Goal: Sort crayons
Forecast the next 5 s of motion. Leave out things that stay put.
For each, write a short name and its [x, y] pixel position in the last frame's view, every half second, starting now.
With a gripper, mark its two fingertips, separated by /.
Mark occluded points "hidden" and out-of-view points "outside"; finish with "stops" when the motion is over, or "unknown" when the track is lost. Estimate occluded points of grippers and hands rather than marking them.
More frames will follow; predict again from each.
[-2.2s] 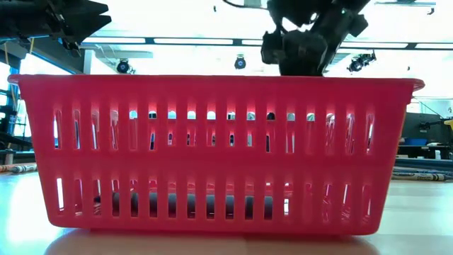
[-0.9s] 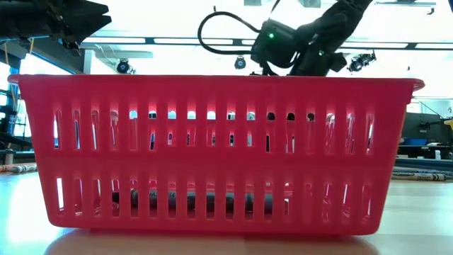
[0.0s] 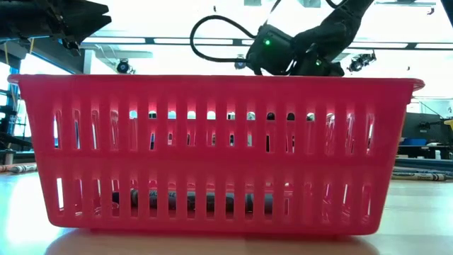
brown crayon: hidden hidden hidden [246, 48] [239, 22] [238, 20] [241, 25] [240, 19] [238, 11] [231, 6] [222, 4]
robot's left gripper: [111, 17]/[109, 9] [111, 17]/[109, 9] [110, 15]/[108, 7] [115, 10]/[112, 1] [159, 16]/[160, 10] [204, 9]/[205, 1] [214, 8]/[215, 1] [214, 3]/outside outside outside outside
robot's right gripper: [253, 176]/[252, 175] [259, 171]/[259, 171] [252, 102]/[252, 102] [245, 39]/[245, 39] [232, 12]/[232, 12] [235, 17]/[235, 17] [238, 25]/[238, 25] [238, 17]/[238, 17] [234, 9]/[234, 9] [221, 2]/[221, 2] outside

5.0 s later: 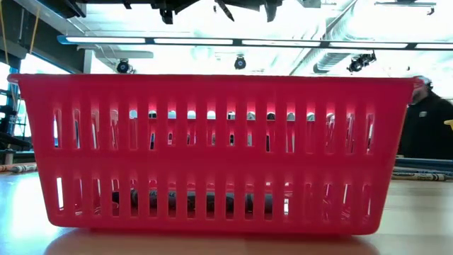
brown crayon: [222, 4] [199, 22] [176, 40] [157, 55] hidden hidden hidden hidden hidden hidden hidden
robot's left gripper: outside outside [213, 5]/[213, 5] [154, 30]/[154, 30] outside outside outside outside outside [191, 10]/[193, 3] [195, 16]/[197, 9]
robot's right gripper: outside outside [247, 10]/[250, 19] [275, 44]/[276, 49] [279, 49]/[280, 54] [280, 50]/[280, 54] [279, 50]/[280, 54] [284, 62]/[285, 65] [356, 115]/[359, 113] [397, 157]/[401, 153] [395, 168]/[399, 165]

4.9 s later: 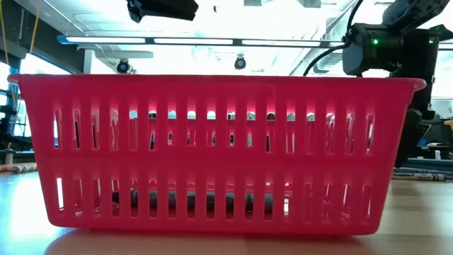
robot's left gripper: [195, 16]/[198, 10] [195, 16]/[197, 9] [195, 16]/[198, 9] [195, 16]/[197, 10] [222, 3]/outside outside outside outside outside outside outside
robot's right gripper: [396, 167]/[400, 164] [391, 175]/[395, 173] [391, 172]/[392, 172] [343, 120]/[343, 120] [314, 28]/[314, 28] outside outside outside outside outside outside

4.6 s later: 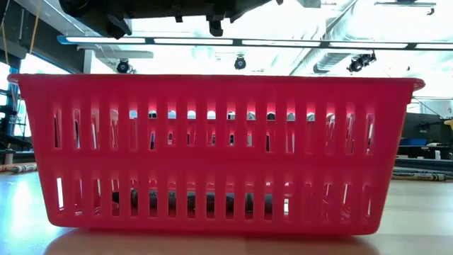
robot's left gripper: outside outside outside outside outside outside outside outside outside outside [406, 65]/[419, 58]
robot's right gripper: outside outside outside/[311, 6] outside outside outside outside outside outside outside [403, 26]/[406, 32]

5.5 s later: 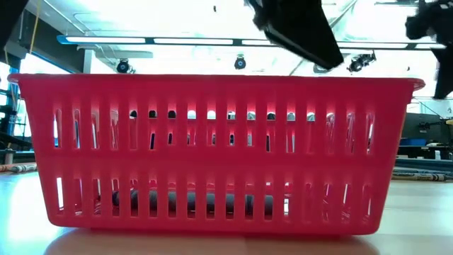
gray crayon: [423, 171] [423, 171] [423, 171] [423, 171] [423, 171] [423, 171] [423, 171] [423, 171] [412, 162] [353, 104] [292, 49]
robot's left gripper: [331, 67]/[336, 65] [267, 48]/[269, 48] [218, 48]/[218, 49] [192, 51]/[191, 53] [189, 49]/[188, 53] [187, 49]/[185, 53] [187, 49]/[186, 52] [180, 49]/[179, 53] [176, 45]/[176, 48] [174, 43]/[176, 46] [173, 31]/[175, 34]
robot's right gripper: [435, 97]/[441, 97] [435, 104]/[440, 107] [398, 127]/[401, 128] [412, 143]/[415, 143] [447, 160]/[451, 161] [444, 174]/[451, 174] [437, 183]/[445, 183] [439, 183]/[440, 183] [424, 171]/[424, 171] [341, 100]/[341, 100] [278, 44]/[278, 44]

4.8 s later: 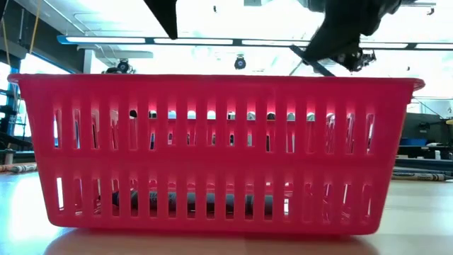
gray crayon: [314, 62] [260, 30] [195, 45] [209, 159] [209, 190] stops
robot's left gripper: [174, 36]/[175, 39] [173, 27]/[175, 29] [170, 17]/[172, 19] [171, 15]/[174, 17] [171, 14]/[174, 16] [170, 10]/[173, 11] [169, 7]/[172, 8] [169, 7]/[172, 8] [169, 7]/[172, 8] [170, 2]/[173, 4] [146, 34]/[152, 37]
robot's right gripper: [303, 60]/[303, 60] [242, 20]/[242, 20] [189, 50]/[189, 50] [199, 58]/[202, 72] [257, 62]/[256, 75] [290, 131]/[291, 129] [294, 157]/[295, 154] [290, 172]/[291, 168] [287, 179]/[287, 176] [288, 171]/[288, 171] [275, 98]/[275, 98]

